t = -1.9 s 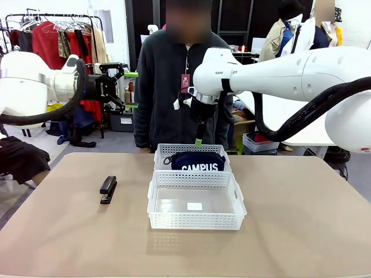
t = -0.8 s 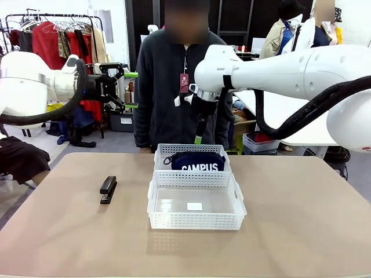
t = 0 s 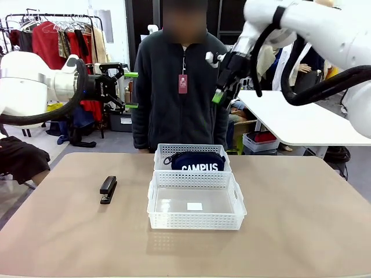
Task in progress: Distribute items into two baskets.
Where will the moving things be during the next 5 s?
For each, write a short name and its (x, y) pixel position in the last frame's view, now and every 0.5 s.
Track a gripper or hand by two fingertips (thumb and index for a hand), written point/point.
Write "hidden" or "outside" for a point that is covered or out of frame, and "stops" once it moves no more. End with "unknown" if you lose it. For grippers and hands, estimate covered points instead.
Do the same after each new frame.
robot's right gripper: (224, 109)/(214, 102) (239, 87)/(228, 73) (247, 93)/(234, 79) (247, 90)/(234, 75) (263, 78)/(252, 55) (272, 75)/(263, 50) (273, 75)/(268, 48) (285, 82)/(281, 55) (281, 85)/(281, 56) (270, 92)/(274, 64) (269, 96)/(275, 67)

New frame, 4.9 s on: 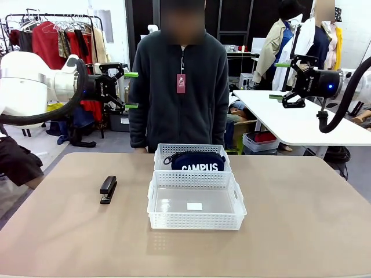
hand on the left: outside outside (135, 132)/(127, 129) (133, 148)/(117, 162) (135, 144)/(119, 158) (140, 143)/(124, 155) (146, 144)/(129, 155) (148, 144)/(131, 155) (149, 142)/(132, 152) (149, 140)/(133, 149) (150, 138)/(134, 147)
robot's left gripper: (138, 77)/(138, 105) (138, 77)/(138, 105) (138, 77)/(138, 105) (138, 77)/(138, 105) (138, 77)/(138, 105) (139, 80)/(137, 107) (140, 98)/(128, 116) (132, 126)/(112, 133) (122, 144)/(100, 144) (123, 149)/(101, 148) (113, 156)/(90, 151)

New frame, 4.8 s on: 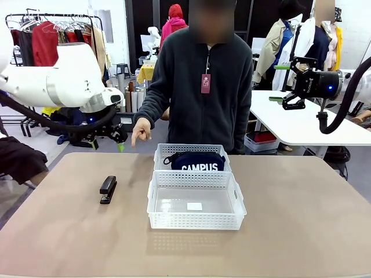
black stapler: (108, 189) (108, 189) (108, 189) (108, 189) (108, 189) (104, 184) (98, 176) (92, 167) (86, 152) (83, 130) (81, 117)
robot's left gripper: (123, 149)/(100, 148) (110, 167)/(86, 160) (118, 177)/(95, 172) (117, 181)/(94, 178) (116, 185)/(94, 182) (112, 187)/(99, 186) (110, 187)/(102, 187) (101, 173)/(93, 172) (91, 151)/(82, 150) (89, 128)/(80, 127) (86, 112)/(76, 110)

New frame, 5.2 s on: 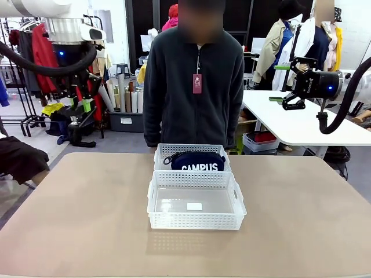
black stapler: (80, 114) (80, 114) (81, 115) (81, 115) (81, 115) (81, 115) (82, 115) (84, 115) (87, 111) (103, 106) (137, 112)
hand on the left: outside outside outside outside (162, 131)/(157, 133) (178, 137)/(172, 147) (179, 146)/(173, 167) (180, 143)/(173, 163) (182, 141)/(174, 162) stops
robot's left gripper: (86, 111)/(77, 110) (87, 113)/(77, 111) (87, 112)/(77, 111) (87, 112)/(77, 111) (87, 112)/(77, 111) (87, 113)/(77, 111) (87, 113)/(77, 111) (88, 113)/(79, 111) (91, 108)/(83, 105) (103, 105)/(97, 101) (136, 111)/(135, 106)

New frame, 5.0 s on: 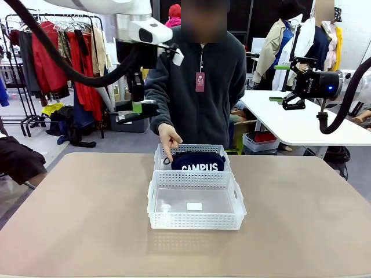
black stapler: (137, 112) (144, 113) (155, 117) (181, 139) (198, 166) (202, 176) (201, 178) (201, 184) (202, 192) (201, 196) (200, 197)
hand on the left: (182, 142)/(172, 161) (183, 141)/(172, 160) (183, 142)/(173, 160) (182, 147)/(173, 164) (183, 150)/(173, 166) (186, 146)/(173, 168) (186, 148)/(173, 169) (186, 150)/(173, 171) (183, 150)/(170, 172) (181, 150)/(167, 167) (177, 141)/(168, 147)
robot's left gripper: (136, 111)/(135, 106) (150, 113)/(150, 107) (150, 114)/(150, 108) (180, 137)/(180, 131) (200, 167)/(200, 162) (201, 176)/(201, 171) (201, 178)/(202, 173) (200, 184)/(201, 180) (203, 195)/(203, 191) (201, 196)/(200, 192) (200, 198)/(200, 190)

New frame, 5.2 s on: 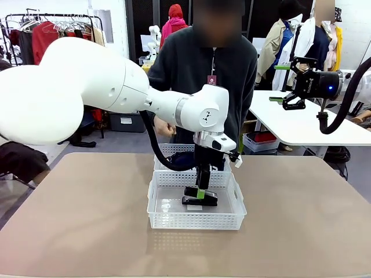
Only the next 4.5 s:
robot's left gripper: (200, 197)/(200, 187) (198, 193)/(198, 181) (198, 192)/(197, 179) (199, 193)/(198, 180) (199, 192)/(198, 180) (200, 180)/(195, 170) (190, 152)/(179, 153) (177, 151)/(166, 150) (180, 147)/(169, 148) (164, 104)/(152, 121)

